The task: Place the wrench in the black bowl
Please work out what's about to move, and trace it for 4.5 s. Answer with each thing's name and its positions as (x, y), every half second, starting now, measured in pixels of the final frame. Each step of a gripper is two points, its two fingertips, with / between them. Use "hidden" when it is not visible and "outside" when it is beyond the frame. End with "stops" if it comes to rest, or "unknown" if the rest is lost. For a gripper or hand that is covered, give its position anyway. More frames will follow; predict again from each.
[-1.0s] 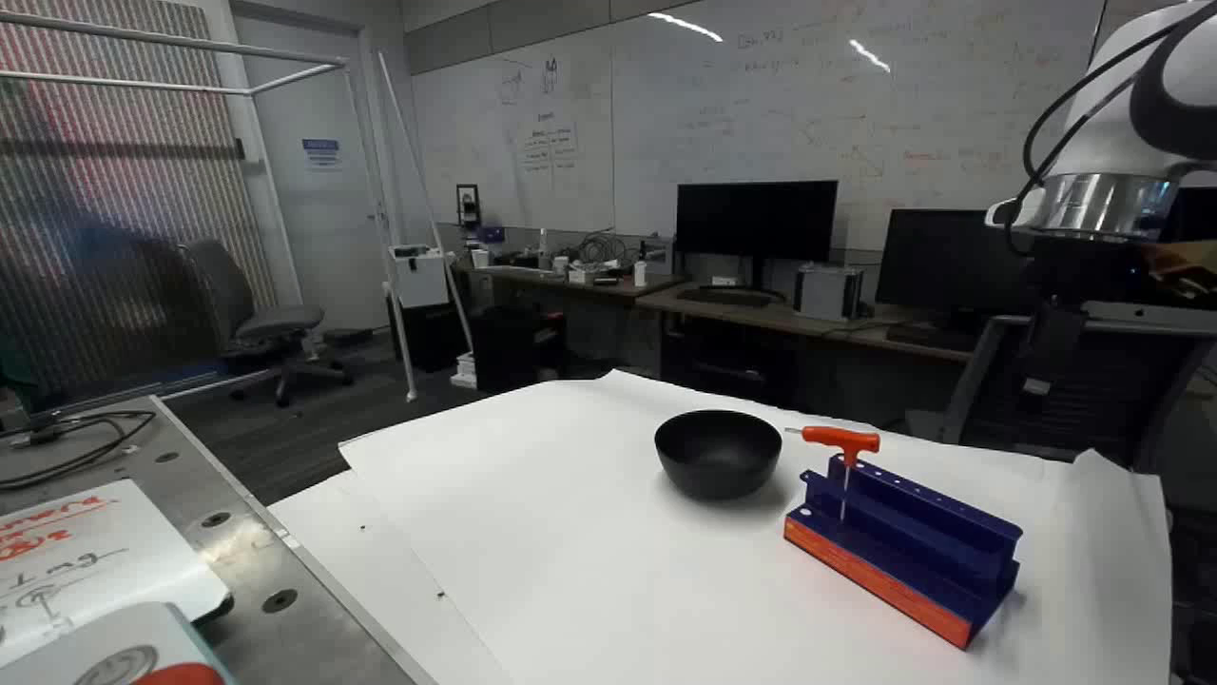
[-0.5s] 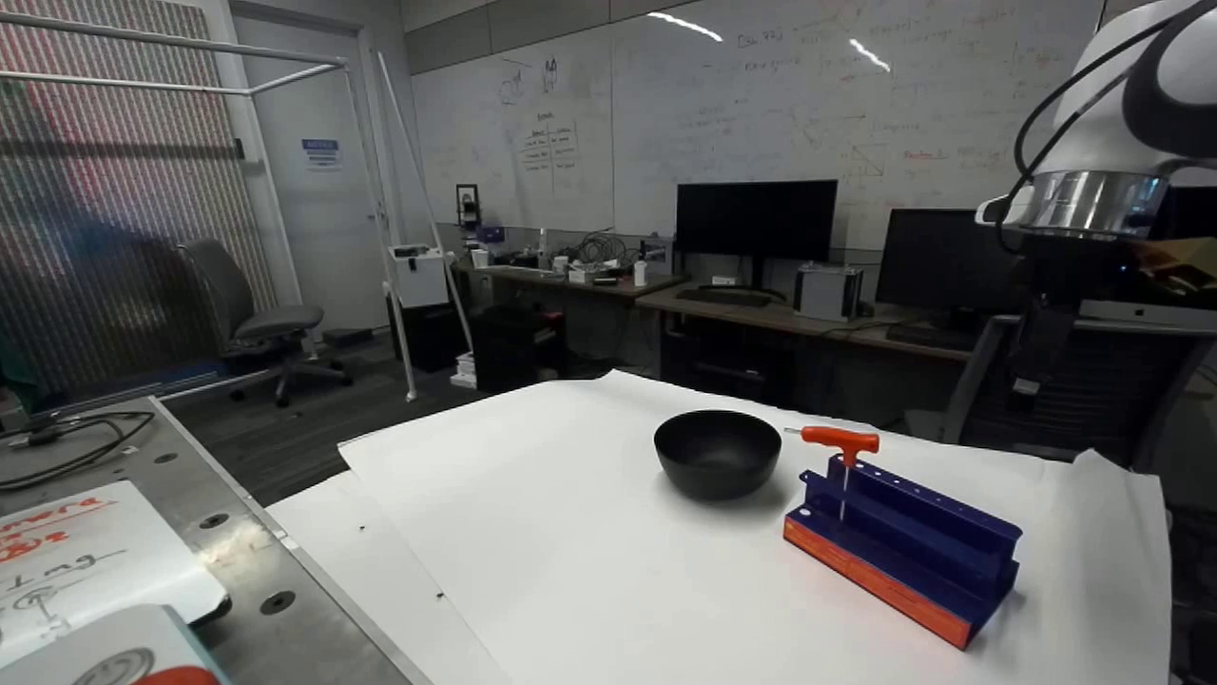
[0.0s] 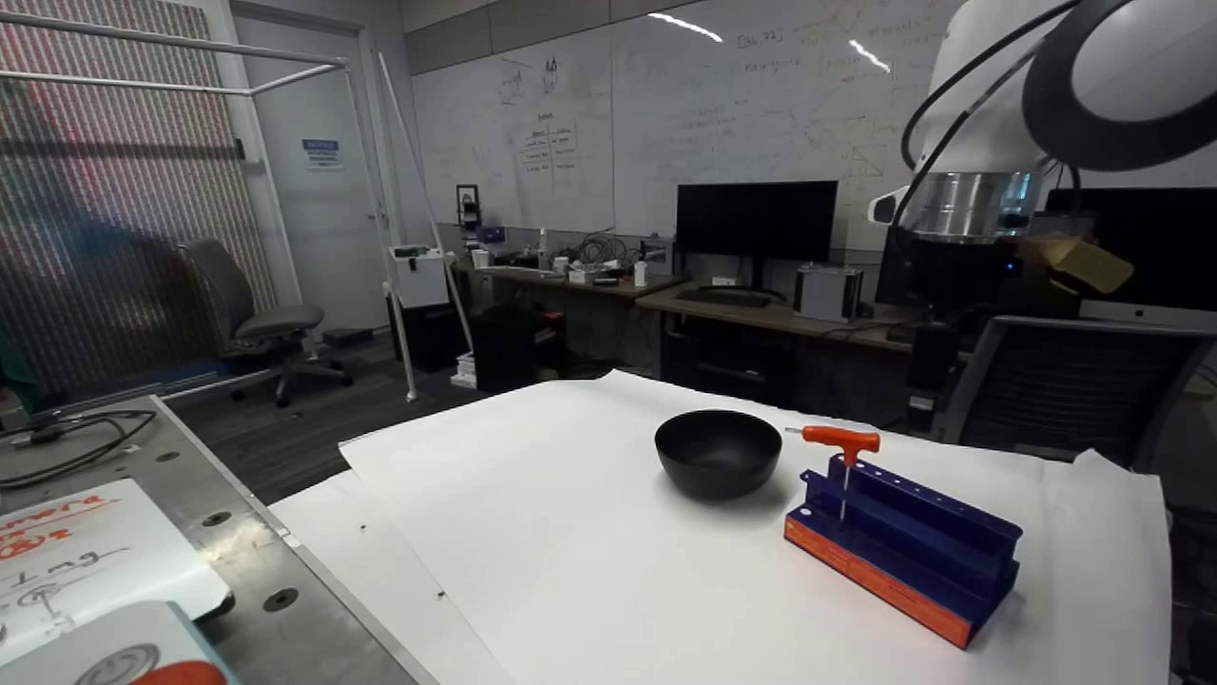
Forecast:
orange T-handle wrench: (840, 447) (840, 447) (841, 446) (839, 432) (810, 386) (782, 340) (754, 375) (748, 423) (753, 458) (749, 462)
robot gripper: (918, 434)/(932, 394) (873, 482)/(876, 438) (853, 474)/(859, 440) (846, 453)/(850, 436) (816, 405)/(820, 392) (786, 358)/(790, 348) (754, 395)/(759, 386) (724, 425)/(737, 410) (704, 440)/(729, 415) (694, 445)/(726, 415)

